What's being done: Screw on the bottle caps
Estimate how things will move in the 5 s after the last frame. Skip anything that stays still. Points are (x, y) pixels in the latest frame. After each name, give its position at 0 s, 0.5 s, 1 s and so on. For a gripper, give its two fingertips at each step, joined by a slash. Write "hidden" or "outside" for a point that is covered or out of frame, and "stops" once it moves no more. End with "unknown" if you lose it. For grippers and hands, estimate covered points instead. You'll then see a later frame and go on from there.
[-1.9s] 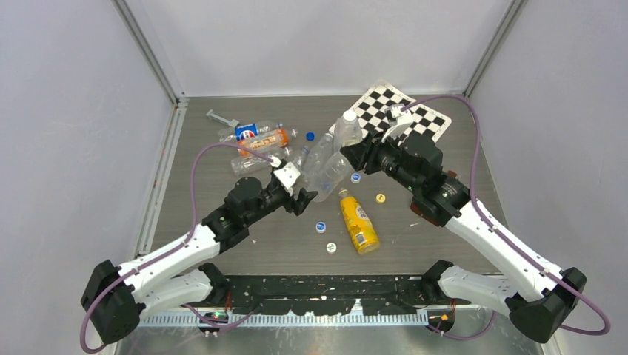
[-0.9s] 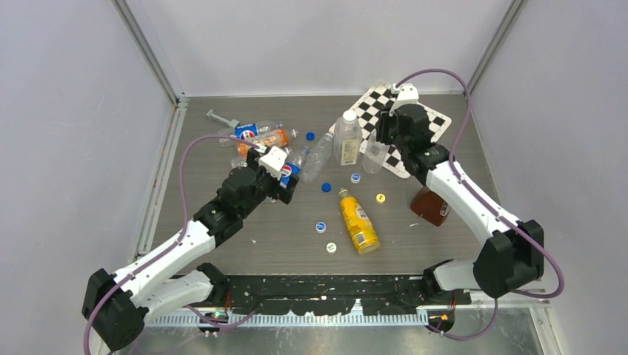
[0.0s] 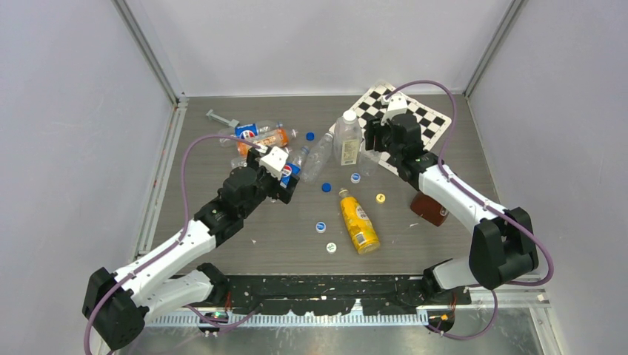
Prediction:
clear unlabelled plastic bottle: (317, 158) (317, 158) (317, 158) (317, 158) (317, 158) (301, 187) (285, 218) (280, 225) stops
robot's left gripper: (270, 161)/(297, 178) (272, 162)/(298, 179) (290, 164)/(314, 177) (302, 164)/(322, 172) (301, 168)/(312, 173) (277, 193)/(289, 198) (261, 229)/(281, 235) (261, 219)/(288, 226) (272, 212)/(296, 222) (276, 208)/(298, 221) (275, 207)/(295, 221)
robot's right gripper: (366, 133)/(384, 130) (368, 136)/(396, 134) (379, 156)/(405, 160) (382, 169)/(408, 171) (381, 171)/(408, 173) (378, 173)/(405, 174) (374, 180)/(401, 182) (375, 183)/(401, 187) (376, 190)/(402, 195) stops

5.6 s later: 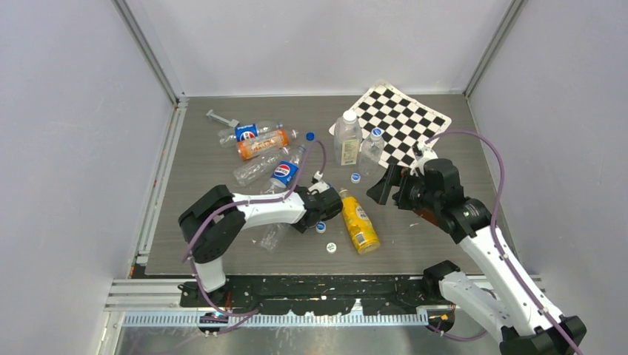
clear unlabelled plastic bottle: (280, 225) (277, 226) (256, 211) (251, 209) (253, 211) (258, 213) (265, 219) (279, 226) (291, 231) (296, 233) (296, 234)
blue-white bottle cap: (321, 228) (321, 228) (321, 228) (321, 228) (321, 228) (321, 228) (321, 228) (331, 202) (326, 210) (322, 218) (321, 220)
robot's left gripper: (277, 208)/(292, 219) (274, 206)/(293, 214) (251, 195)/(271, 202) (246, 193)/(266, 204) (252, 196)/(270, 209) (256, 198)/(274, 213) (265, 203)/(280, 219) (281, 212)/(292, 231) (299, 219)/(305, 241) (303, 220)/(309, 242) (304, 221)/(309, 243)
robot's right gripper: (369, 192)/(393, 196) (341, 205)/(366, 202) (318, 211)/(345, 203) (314, 226)/(335, 218) (316, 229)/(331, 223) (318, 228)/(328, 224) (320, 227)/(328, 224) (329, 200)/(337, 194) (326, 216)/(330, 207) (323, 221)/(327, 212) (322, 223)/(325, 214)

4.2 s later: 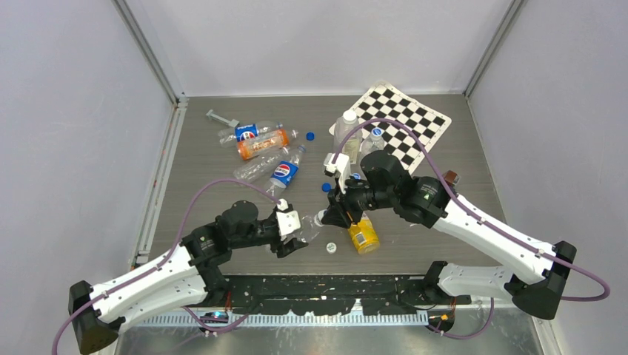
clear unlabelled plastic bottle: (295, 232) (296, 234) (299, 233) (303, 224) (304, 210) (304, 202) (305, 197) (308, 193) (316, 197) (323, 206) (324, 206)
blue-white bottle cap: (322, 217) (321, 219) (322, 219) (323, 209) (323, 194) (324, 185) (324, 177) (325, 169) (330, 169) (338, 177) (337, 178)
robot's left gripper: (302, 220)/(308, 242) (303, 220)/(309, 242) (305, 224)/(309, 245) (307, 211)/(315, 231) (307, 194)/(317, 213) (304, 186)/(315, 204) (306, 176)/(319, 193) (307, 178)/(321, 194) (320, 182)/(330, 198) (327, 190)/(333, 207) (328, 189)/(334, 207)
robot's right gripper: (323, 220)/(327, 211) (323, 221)/(326, 212) (322, 226)/(325, 217) (324, 211)/(329, 204) (322, 191)/(330, 190) (320, 182)/(329, 186) (313, 171)/(334, 181) (325, 160)/(349, 161) (337, 160)/(351, 150) (334, 171)/(339, 158) (332, 176)/(336, 164)

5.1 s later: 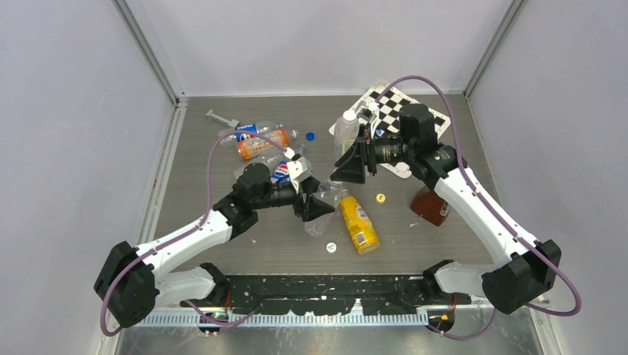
clear unlabelled plastic bottle: (324, 206) (324, 202) (323, 198) (323, 199) (324, 200) (325, 201) (323, 198) (320, 193) (317, 190) (318, 193) (319, 197)
blue-white bottle cap: (337, 177) (337, 169) (336, 167) (335, 168) (334, 169) (333, 170) (333, 164) (330, 159) (326, 156) (327, 161) (329, 165)
robot's left gripper: (328, 189)/(334, 207) (326, 186)/(333, 203) (325, 183)/(333, 200) (324, 181)/(332, 198) (327, 186)/(333, 203) (327, 184)/(333, 202) (325, 180)/(333, 197) (323, 178)/(331, 195) (317, 176)/(327, 191) (321, 181)/(329, 197) (322, 183)/(329, 200)
robot's right gripper: (332, 176)/(336, 164) (333, 176)/(336, 163) (336, 177)/(339, 163) (336, 172)/(342, 158) (327, 161)/(330, 150) (323, 168)/(324, 158) (324, 172)/(326, 161) (329, 173)/(333, 161) (338, 175)/(344, 164) (332, 166)/(338, 156) (329, 167)/(333, 160)

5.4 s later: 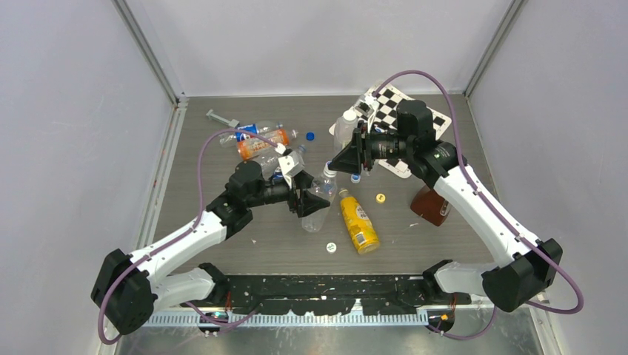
clear unlabelled plastic bottle: (320, 199) (313, 196) (304, 192) (301, 199) (303, 215) (303, 216) (303, 216) (301, 216) (297, 211) (299, 207) (303, 209)
blue-white bottle cap: (330, 168) (324, 167) (321, 169) (326, 182) (332, 201) (332, 202) hidden hidden (324, 199) (326, 196) (330, 202)
robot's left gripper: (322, 184)/(329, 200) (314, 180)/(324, 196) (299, 172)/(311, 190) (308, 189)/(314, 209) (311, 205)/(313, 225) (312, 206)/(314, 227) (313, 207)/(314, 228) (311, 208)/(312, 228) (304, 198)/(308, 219) (302, 191)/(307, 212) (309, 198)/(312, 220)
robot's right gripper: (328, 167)/(332, 161) (323, 164)/(327, 160) (321, 165)/(330, 166) (356, 187)/(369, 166) (353, 212)/(349, 186) (342, 213)/(334, 193) (338, 211)/(331, 195) (335, 211)/(331, 199) (326, 202)/(332, 197) (326, 191)/(343, 185) (345, 216)/(343, 192)

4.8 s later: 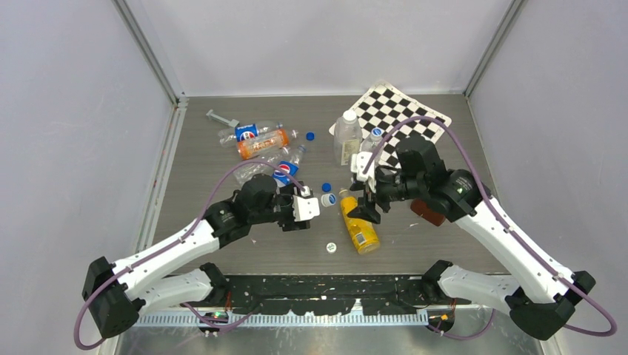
robot's left gripper: (307, 196)/(310, 217) (312, 202)/(315, 224) (313, 204)/(315, 226) (308, 199)/(311, 221) (309, 197)/(313, 218) (315, 204)/(318, 225) (316, 204)/(319, 225) (314, 203)/(317, 224) (306, 195)/(312, 215) (313, 195)/(318, 216) (317, 204)/(320, 225)
robot's right gripper: (348, 213)/(350, 188) (338, 219)/(333, 199) (335, 212)/(332, 201) (326, 205)/(333, 200) (324, 197)/(339, 191) (340, 211)/(341, 185) (335, 216)/(332, 196) (331, 208)/(332, 198) (326, 192)/(333, 193) (341, 202)/(350, 178) (342, 215)/(339, 190)

